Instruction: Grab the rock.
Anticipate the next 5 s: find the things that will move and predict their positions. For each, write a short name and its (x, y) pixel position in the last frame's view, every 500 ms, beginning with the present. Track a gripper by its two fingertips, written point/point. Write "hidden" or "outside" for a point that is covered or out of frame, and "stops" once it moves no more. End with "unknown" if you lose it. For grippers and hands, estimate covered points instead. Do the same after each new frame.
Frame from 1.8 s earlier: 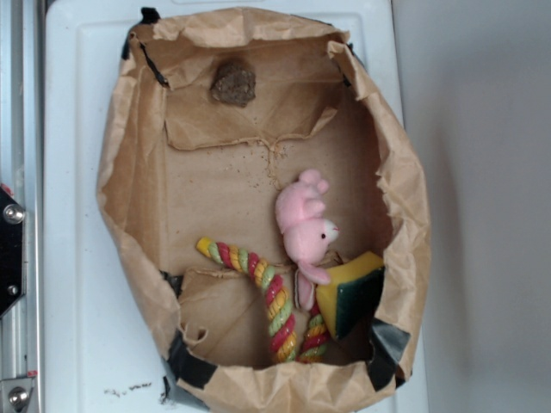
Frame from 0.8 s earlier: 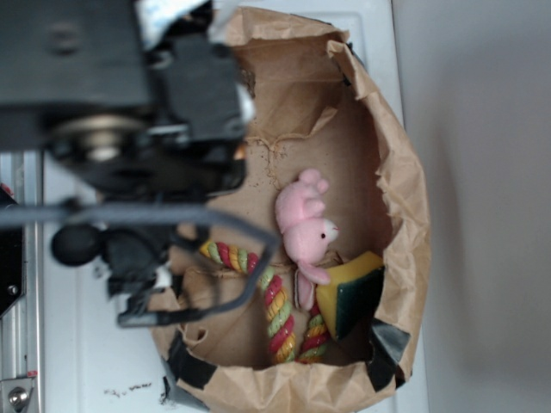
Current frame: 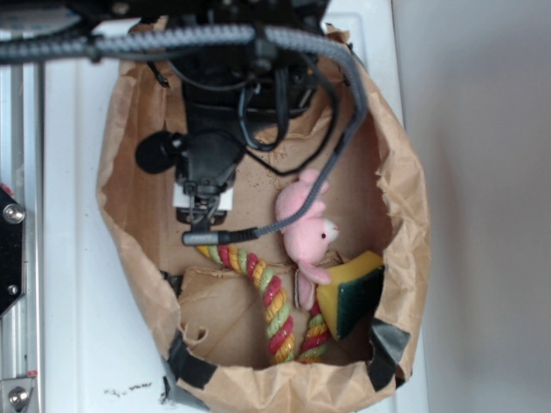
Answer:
robot gripper: (207, 185)/(222, 60) (253, 172)/(226, 56) (269, 151)/(217, 56) (285, 129)/(208, 56) (295, 142)/(209, 82) (306, 160)/(214, 111) (321, 148)/(226, 110) (316, 127)/(222, 99) (311, 124)/(217, 98) (308, 120)/(222, 95) (290, 114)/(211, 92)

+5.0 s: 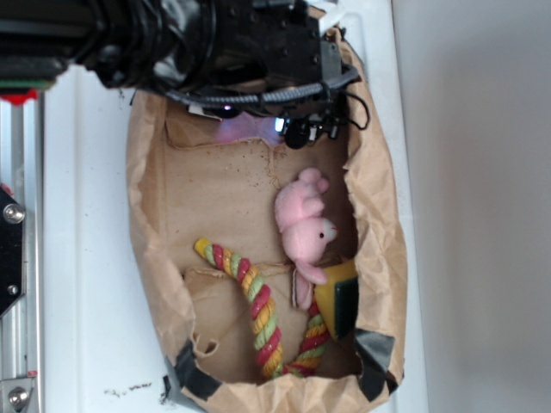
robot gripper: (290, 114)/(211, 92) (283, 111)/(207, 89) (277, 107)/(204, 87) (273, 105)/(203, 86) (273, 105)/(203, 86) (264, 104)/(179, 87) (258, 116)/(168, 106) (255, 143)/(163, 133) (258, 163)/(165, 149) (269, 156)/(177, 139) (280, 117)/(195, 105)

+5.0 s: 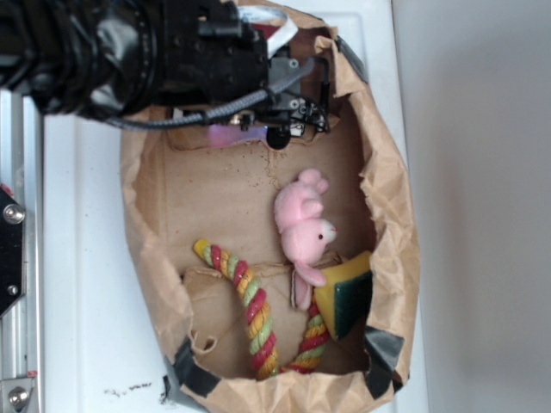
robot gripper: (280, 117)/(195, 105) (281, 104)/(202, 92) (282, 96)/(205, 81) (269, 109)/(183, 95) (271, 100)/(176, 95) (280, 84)/(187, 84) (282, 85)/(197, 83) (276, 91)/(204, 81) (267, 100)/(209, 75) (246, 119)/(197, 89) (218, 145)/(174, 114)

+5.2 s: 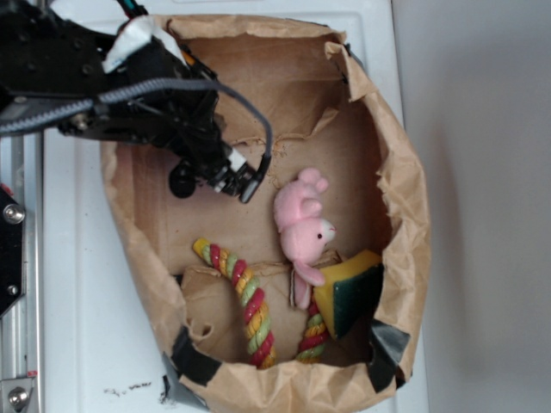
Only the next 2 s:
multicolored twisted rope: (262, 316) (250, 316) stops
robot gripper: (207, 155)/(165, 125) (207, 162)/(172, 125) (220, 181)/(188, 138) (235, 210)/(204, 158) (222, 245)/(200, 189)

